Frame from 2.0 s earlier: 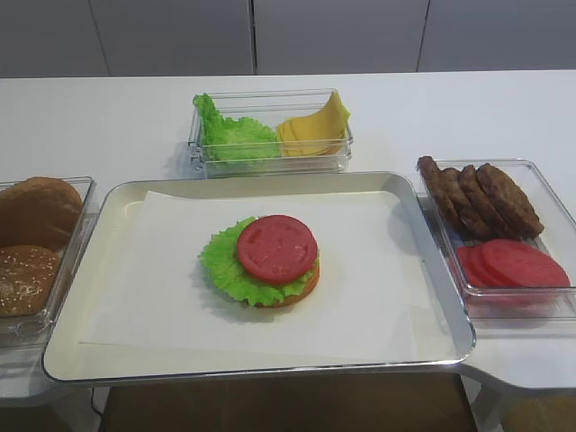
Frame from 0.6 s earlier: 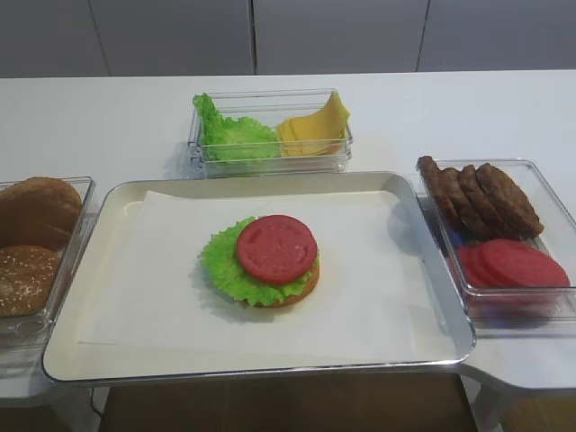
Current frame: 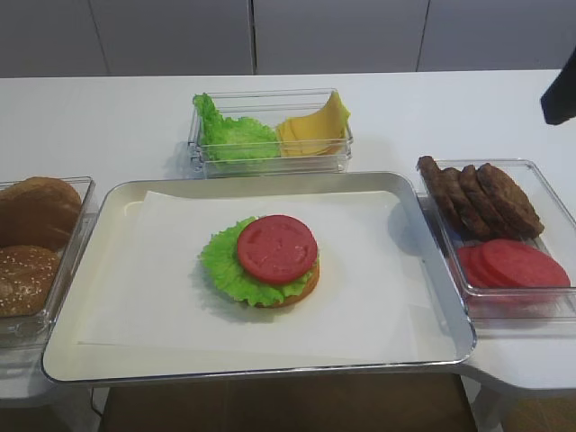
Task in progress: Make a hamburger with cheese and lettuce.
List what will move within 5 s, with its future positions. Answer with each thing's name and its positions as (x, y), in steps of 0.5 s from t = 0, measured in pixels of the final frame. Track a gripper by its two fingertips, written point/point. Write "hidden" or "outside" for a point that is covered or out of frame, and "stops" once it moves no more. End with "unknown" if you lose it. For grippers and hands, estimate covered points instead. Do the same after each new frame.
brown meat patty: (441, 193) (441, 193) (441, 193) (441, 193) (441, 193) (441, 193) (441, 193) (441, 193) (440, 193) (438, 190) (432, 181)
robot's right gripper: (547, 106)/outside (449, 92)/(501, 96) (421, 129)/(469, 131) (404, 162)/(452, 161) (404, 173)/(451, 171) (399, 183)/(445, 181) (400, 182)/(446, 180) (404, 182)/(441, 180) (418, 181)/(432, 181) (418, 181)/(432, 180) (421, 161)/(434, 161)

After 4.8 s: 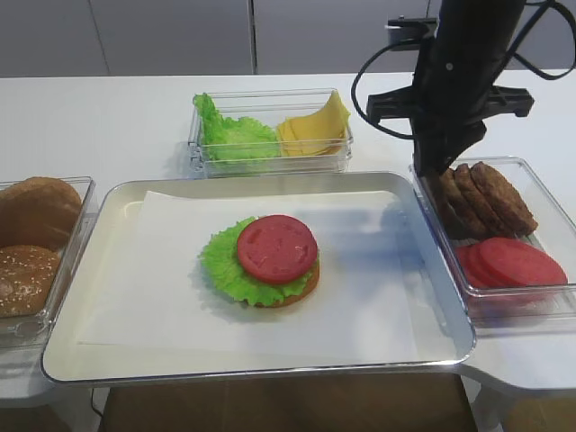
brown meat patty: (438, 186) (425, 174) (411, 163) (397, 151) (356, 169) (327, 185) (316, 192) (312, 197) (308, 201) stops
robot's right gripper: (420, 171)/(433, 170) (427, 139)/(440, 139) (433, 114)/(447, 114) (394, 124)/(407, 124) (341, 147)/(354, 145) (320, 166)/(333, 164) (305, 168)/(318, 167) (302, 178)/(314, 177) (298, 179)/(311, 178) (295, 181)/(308, 180) (293, 181)/(307, 181)

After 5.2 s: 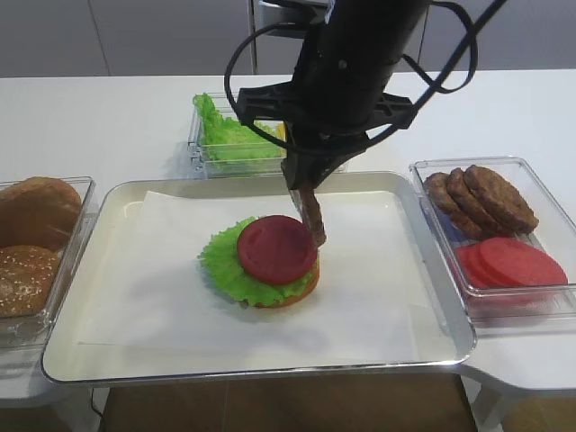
brown meat patty: (305, 202) (304, 203) (304, 203) (304, 204) (289, 227) (267, 257) stops
robot's right gripper: (291, 182)/(305, 181) (290, 183)/(304, 183) (289, 184)/(304, 184) (289, 184)/(304, 184) (279, 184)/(305, 184) (277, 184)/(304, 184) (294, 195)/(343, 189) (304, 193)/(357, 182) (348, 122)/(401, 105) (436, 84)/(499, 63) (573, 146)/outside

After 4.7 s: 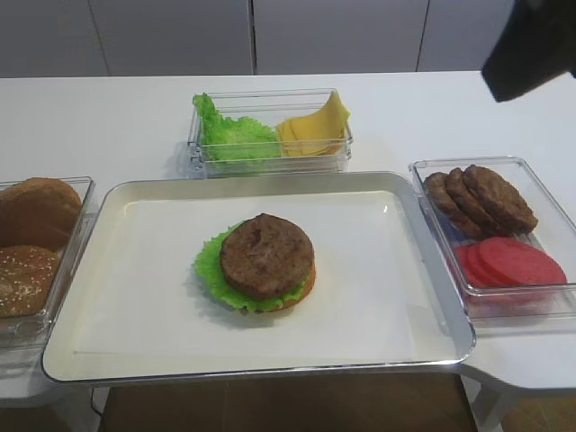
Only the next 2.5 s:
robot's right gripper: (488, 84)/(554, 62) outside outside outside stops

